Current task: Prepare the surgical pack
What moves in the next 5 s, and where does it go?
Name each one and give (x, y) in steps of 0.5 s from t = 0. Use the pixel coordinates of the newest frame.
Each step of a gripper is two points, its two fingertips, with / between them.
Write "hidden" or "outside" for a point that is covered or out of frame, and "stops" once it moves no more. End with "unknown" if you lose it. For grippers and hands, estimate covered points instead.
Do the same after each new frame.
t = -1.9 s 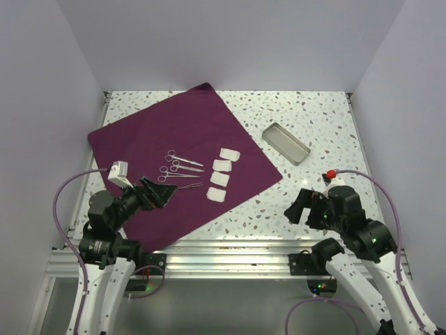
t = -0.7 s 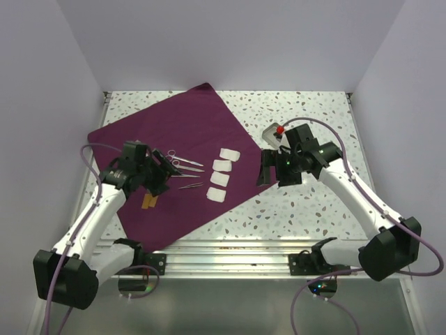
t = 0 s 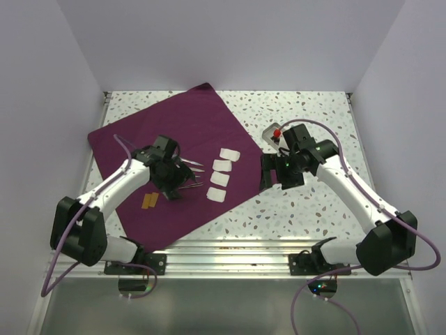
steel tweezers: (190, 186) (190, 186) (190, 186) (190, 187) (191, 189) (195, 183) (216, 185) (227, 186) hidden hidden hidden
robot's left gripper: (182, 196)/(195, 182) (187, 195)/(196, 182) (182, 190)/(187, 180) (181, 191)/(184, 184) (183, 189)/(184, 187) (186, 179)/(186, 179) (216, 175)/(216, 175) (224, 172)/(224, 172) (224, 172)/(228, 170) (187, 161)/(204, 155) (177, 173)/(196, 169)
robot's right gripper: (261, 189)/(281, 187) (263, 195)/(284, 193) (264, 197)/(286, 195) (265, 198)/(286, 196) (265, 198)/(287, 196) (262, 196)/(283, 193) (231, 178)/(241, 180) (226, 183)/(232, 184) (226, 183)/(226, 183) (266, 145)/(266, 145) (299, 137)/(299, 137)

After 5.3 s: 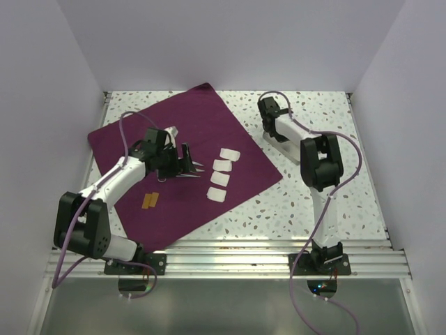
robot's left gripper: (176, 175)/(195, 171) (175, 177)/(195, 169) (177, 182)/(193, 170) (179, 179)/(186, 170) (182, 174)/(187, 167) (180, 178)/(184, 171) (180, 179)/(184, 172) (181, 177)/(182, 176) (182, 182)/(183, 181) (180, 181)/(181, 180) (173, 191)/(175, 189)
robot's right gripper: (293, 137)/(293, 137) (286, 141)/(289, 139) (274, 131)/(285, 128) (265, 162)/(276, 158) (270, 174)/(282, 170) (270, 173)/(281, 169) (269, 172)/(280, 168) (270, 171)/(281, 167) (269, 172)/(280, 168) (255, 178)/(265, 175) (219, 178)/(230, 177)

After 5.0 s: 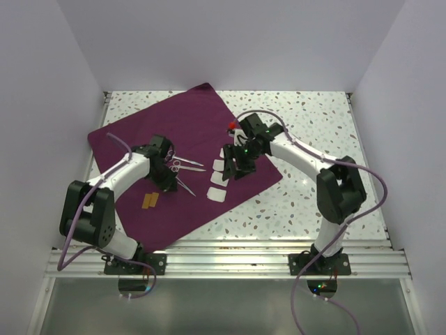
broad steel scissors: (188, 167) (188, 167) (188, 167) (188, 167) (188, 167) (188, 169) (186, 176) (187, 176) (189, 175) (191, 173) (192, 171)
white gauze pad: (230, 154) (230, 154) (230, 154) (230, 154) (230, 154) (229, 156) (228, 163) (228, 163) (230, 162) (231, 159) (232, 156)
white gauze pad: (222, 165) (222, 165) (222, 165) (222, 165) (222, 165) (221, 167) (220, 174) (220, 174) (222, 173) (223, 170) (225, 167)
white gauze pad: (220, 179) (220, 179) (220, 179) (220, 179) (219, 179) (219, 180) (217, 188) (218, 188) (219, 186) (221, 183) (223, 180)
white gauze pad: (216, 195) (216, 195) (216, 195) (216, 195) (216, 195) (215, 196) (213, 204) (213, 204) (215, 203) (217, 199) (220, 196)
robot's left gripper: (175, 190)/(175, 190) (167, 183)/(180, 172) (183, 193)/(192, 186) (187, 191)/(190, 189) (188, 191)/(188, 190) (185, 186)/(186, 186) (183, 197)/(184, 197) (186, 194)/(187, 194) (187, 192)/(189, 192) stops
robot's right gripper: (223, 179)/(234, 179) (226, 178)/(237, 176) (248, 184)/(260, 181) (253, 182)/(266, 180) (253, 184)/(265, 182) (236, 178)/(246, 179) (214, 173)/(223, 176) (241, 174)/(242, 174) (253, 175)/(253, 175) (258, 165)/(258, 165) (259, 164)/(259, 164)

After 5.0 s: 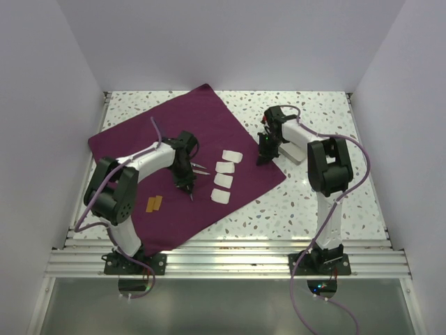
slender ring-handled forceps: (187, 184) (187, 184) (190, 183) (192, 182) (195, 182) (240, 153) (273, 140) (282, 143) stops
robot's left gripper: (189, 192)/(190, 191) (188, 192)/(189, 191) (191, 191)/(192, 191) (194, 193)/(195, 193) (196, 192)/(197, 192) (192, 185)/(206, 182) (186, 186)/(199, 183) (185, 183)/(198, 178) (186, 179)/(198, 171) (184, 169)/(194, 162) (181, 175)/(190, 168)
robot's right gripper: (259, 164)/(259, 164) (259, 162)/(260, 163) (213, 166)/(221, 168) (195, 177)/(203, 180) (192, 185)/(193, 185) (230, 161)/(230, 161) (289, 133)/(289, 133) (287, 141)/(287, 140) (281, 142)/(290, 136) (259, 138)/(272, 136) (238, 157)/(249, 155)

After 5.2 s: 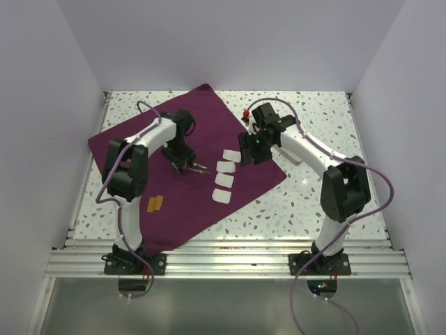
broad steel scissors: (193, 170) (193, 170) (193, 170) (193, 171) (191, 172) (188, 176) (189, 178) (191, 181) (193, 183) (227, 158) (270, 137)
robot's left gripper: (183, 173)/(191, 167) (185, 173)/(190, 169) (185, 173)/(191, 168) (188, 171)/(190, 169) (189, 171)/(190, 170) (185, 176)/(186, 175) (188, 173)/(189, 172) (189, 178)/(190, 178) (190, 178)/(191, 178) (182, 164)/(197, 155) (183, 166)/(197, 159)
robot's right gripper: (242, 165)/(254, 163) (244, 168)/(255, 166) (244, 168)/(255, 166) (245, 170)/(255, 167) (245, 170)/(255, 167) (243, 169)/(253, 167) (221, 170)/(231, 168) (198, 184)/(206, 184) (192, 188)/(194, 188) (225, 169)/(225, 169) (282, 135)/(282, 135)

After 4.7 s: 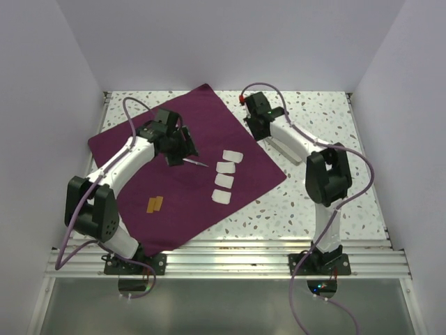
broad steel scissors: (259, 134) (280, 141) (284, 143) (284, 143) (284, 143) (284, 143) (284, 143) hidden (284, 143) stops
robot's left gripper: (184, 162)/(198, 155) (183, 166)/(197, 160) (186, 167)/(199, 159) (179, 164)/(189, 157) (180, 163)/(190, 157) (182, 161)/(189, 157) (186, 159)/(187, 158) (187, 160)/(188, 160) stops
robot's right gripper: (261, 137)/(261, 137) (284, 140)/(284, 140) (283, 136)/(292, 131) (268, 134)/(279, 132) (267, 154)/(278, 151) (266, 154)/(278, 151) (266, 154)/(277, 151) (241, 157)/(250, 155) (209, 160)/(218, 159) (195, 173)/(203, 171) (192, 174)/(199, 171)

